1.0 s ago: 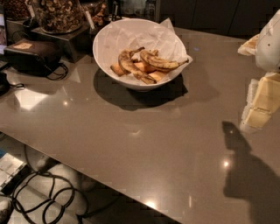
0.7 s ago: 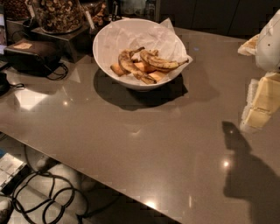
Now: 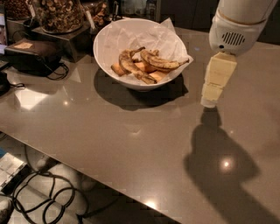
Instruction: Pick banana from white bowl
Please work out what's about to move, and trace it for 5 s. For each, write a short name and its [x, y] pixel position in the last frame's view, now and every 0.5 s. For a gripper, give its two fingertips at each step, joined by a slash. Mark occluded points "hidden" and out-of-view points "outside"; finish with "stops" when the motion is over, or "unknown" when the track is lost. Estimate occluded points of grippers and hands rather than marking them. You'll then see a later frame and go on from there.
robot gripper with yellow fingers: [208, 105]/[213, 45] [184, 88]/[189, 34] [172, 79]/[178, 29] [164, 74]/[172, 27] [153, 70]/[163, 26] [146, 68]/[158, 31] [146, 67]/[160, 37] [148, 66]/[162, 41] [150, 65]/[164, 45] [146, 68]/[159, 48] [143, 71]/[156, 52]

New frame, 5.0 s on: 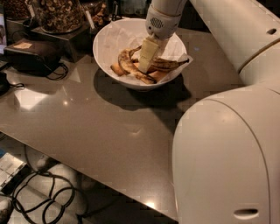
brown-spotted banana: [162, 62] [162, 62] [161, 62] [160, 61] [159, 56] [157, 52] [154, 49] [152, 46] [149, 44] [143, 45] [139, 51]
curved spotted banana: [131, 67] [131, 67] [131, 67] [130, 67] [128, 67] [124, 67] stops
robot gripper with yellow fingers: [143, 71]/[156, 52] [146, 70]/[155, 55] [147, 68]/[154, 56] [148, 67]/[154, 56] [148, 64]/[154, 52] [147, 60]/[153, 48] [144, 57]/[150, 45] [141, 55]/[147, 43] [139, 54]/[145, 41] [135, 55]/[141, 42] [132, 63]/[138, 48]

